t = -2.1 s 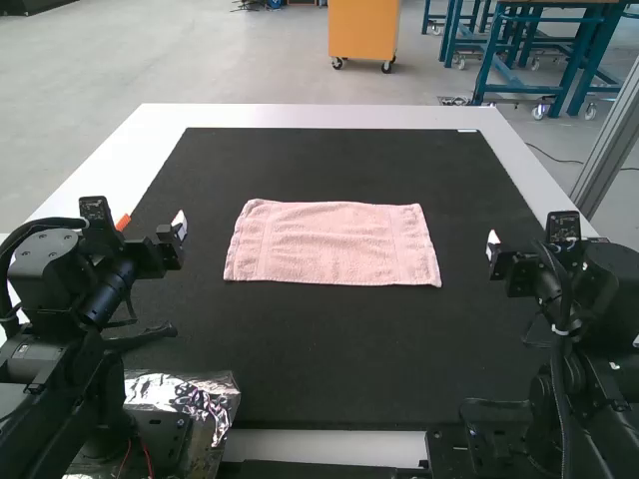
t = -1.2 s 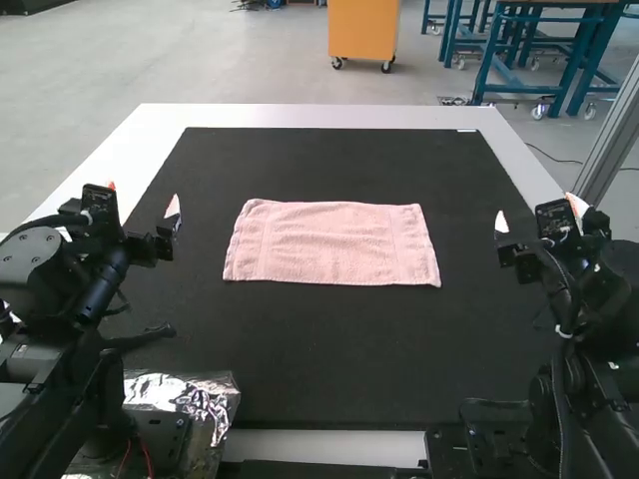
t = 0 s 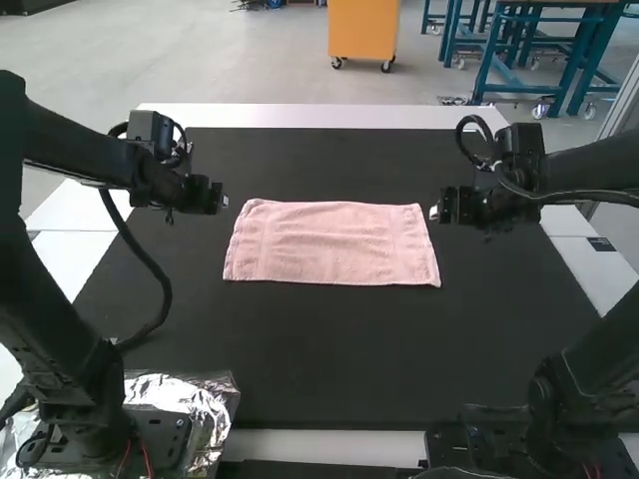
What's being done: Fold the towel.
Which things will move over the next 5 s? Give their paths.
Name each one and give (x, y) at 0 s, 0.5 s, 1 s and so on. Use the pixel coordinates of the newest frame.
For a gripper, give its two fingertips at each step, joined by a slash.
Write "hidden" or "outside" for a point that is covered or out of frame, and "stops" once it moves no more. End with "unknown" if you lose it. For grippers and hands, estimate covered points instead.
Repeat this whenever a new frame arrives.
pink towel: (332, 243) (332, 243) (332, 243) (332, 243) (332, 244) (332, 245) (332, 245) (331, 253) (330, 261) (329, 268) (329, 268)
robot's left gripper: (186, 204)/(228, 202) (208, 206)/(246, 205) (216, 208)/(252, 209) (217, 216)/(251, 219) (242, 217)/(242, 217) (242, 204)/(242, 204) (233, 208)/(233, 208) (224, 217)/(224, 217) (215, 249)/(217, 249) (192, 216)/(233, 218) (191, 216)/(232, 218)
robot's right gripper: (433, 212)/(472, 212) (410, 213)/(446, 210) (404, 218)/(437, 215) (402, 215)/(434, 211) (417, 216)/(417, 216) (418, 196)/(419, 196) (434, 204)/(434, 204) (438, 221)/(438, 221) (438, 261)/(443, 261) (427, 247)/(464, 244) (418, 259)/(453, 256)

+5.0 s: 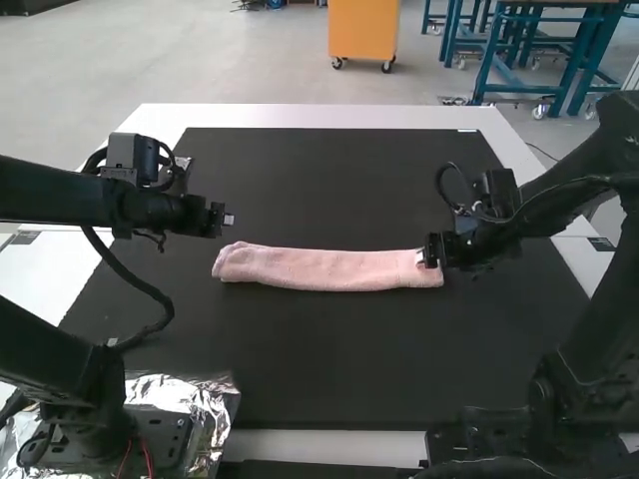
pink towel: (329, 268) (330, 267) (332, 265) (334, 263) (316, 263) (303, 263) (299, 263) stops
robot's left gripper: (191, 216)/(232, 218) (191, 217)/(232, 217) (191, 213)/(232, 214) (187, 207)/(229, 207) (177, 206)/(221, 206) (177, 209)/(220, 208) (178, 210)/(221, 210) (178, 214)/(221, 213) (178, 214)/(221, 211) stops
robot's right gripper: (418, 259)/(453, 256) (427, 261)/(440, 260) (449, 247)/(449, 247) (387, 232)/(387, 232) (324, 233)/(324, 233) (291, 240)/(291, 240) (245, 225)/(274, 219) (284, 209)/(284, 209) (283, 238)/(283, 238) (274, 248)/(274, 248) (271, 253)/(271, 253)

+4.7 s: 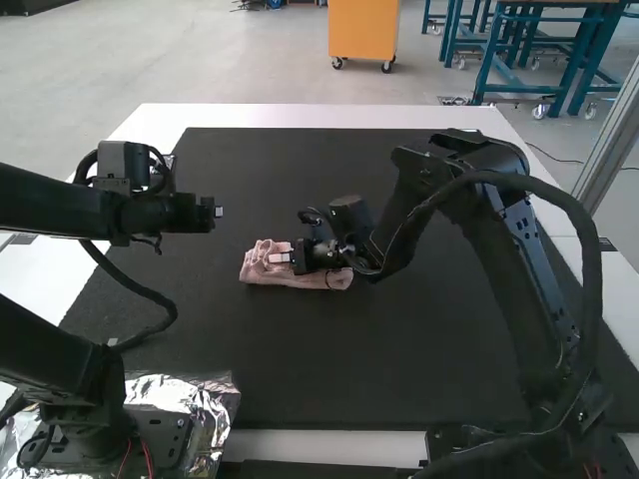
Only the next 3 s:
robot's left gripper: (178, 213)/(221, 209) (178, 209)/(220, 205) (156, 128)/(205, 124) (55, 25)/(128, 24) (9, 73)/(92, 72) (68, 120)/(144, 132) (143, 202)/(196, 211)
robot's right gripper: (273, 254)/(273, 254) (274, 240)/(276, 240) (336, 27)/(372, 29) outside (636, 52)/outside (550, 134)/(637, 126) (500, 219)/(562, 212)

